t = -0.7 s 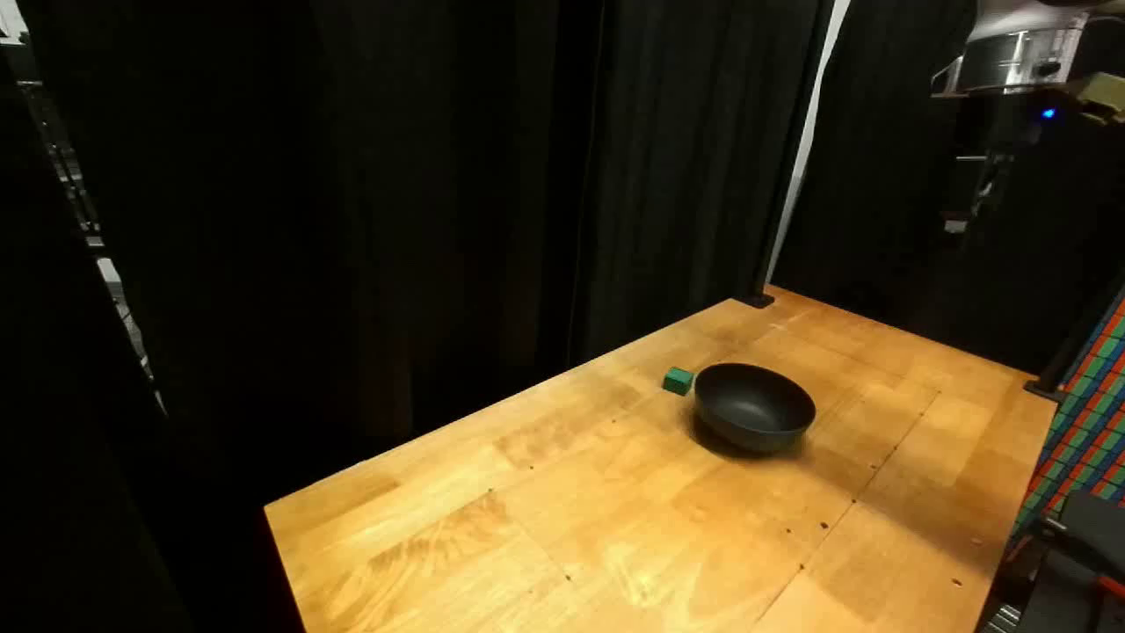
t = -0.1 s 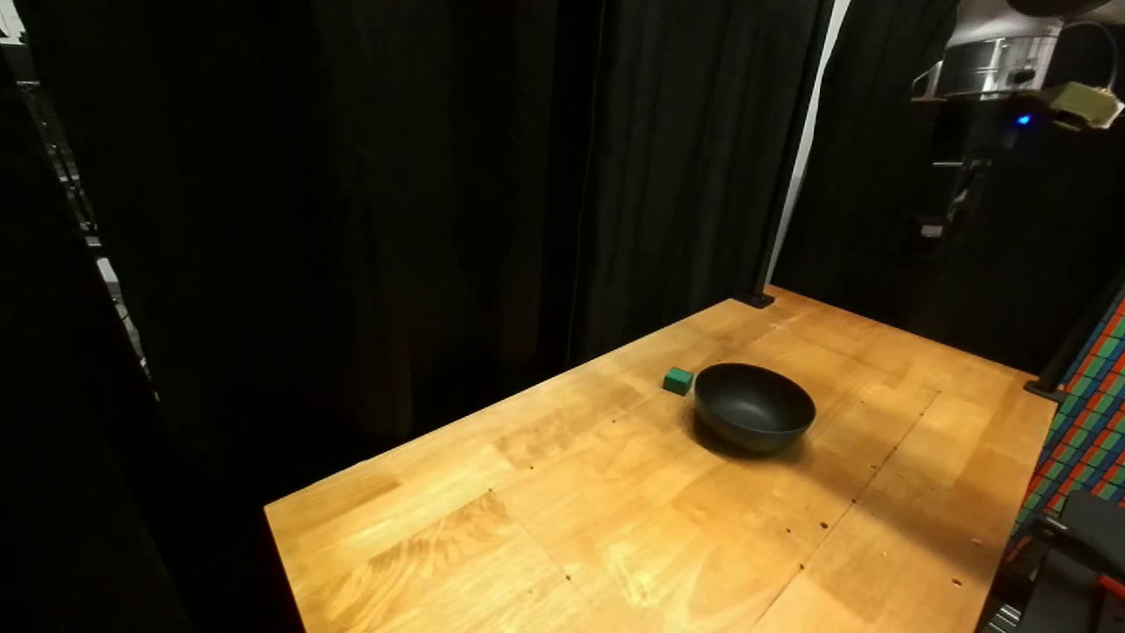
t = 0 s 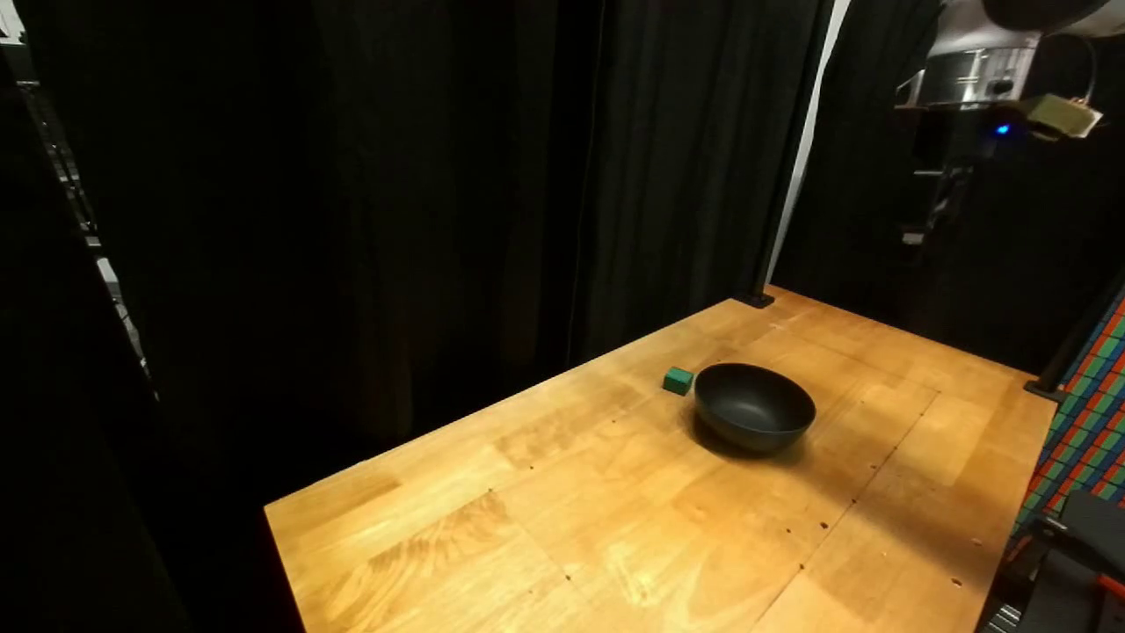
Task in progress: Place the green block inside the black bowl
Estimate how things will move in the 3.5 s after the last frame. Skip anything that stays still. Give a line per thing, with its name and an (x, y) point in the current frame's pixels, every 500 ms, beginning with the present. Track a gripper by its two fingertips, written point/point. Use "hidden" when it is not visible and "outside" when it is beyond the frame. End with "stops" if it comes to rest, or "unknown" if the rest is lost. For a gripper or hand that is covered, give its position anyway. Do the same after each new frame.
green block: (677, 380) (677, 380) (677, 380) (677, 380) (677, 380) (680, 354) (713, 324) (761, 329)
gripper: (933, 251)/(913, 264) (769, 312)/(743, 331) (716, 348)/(684, 366) (708, 367)/(674, 385) (696, 378)/(666, 393) (690, 376)/(674, 383) (723, 309)/(705, 316) (779, 351)/(758, 358)

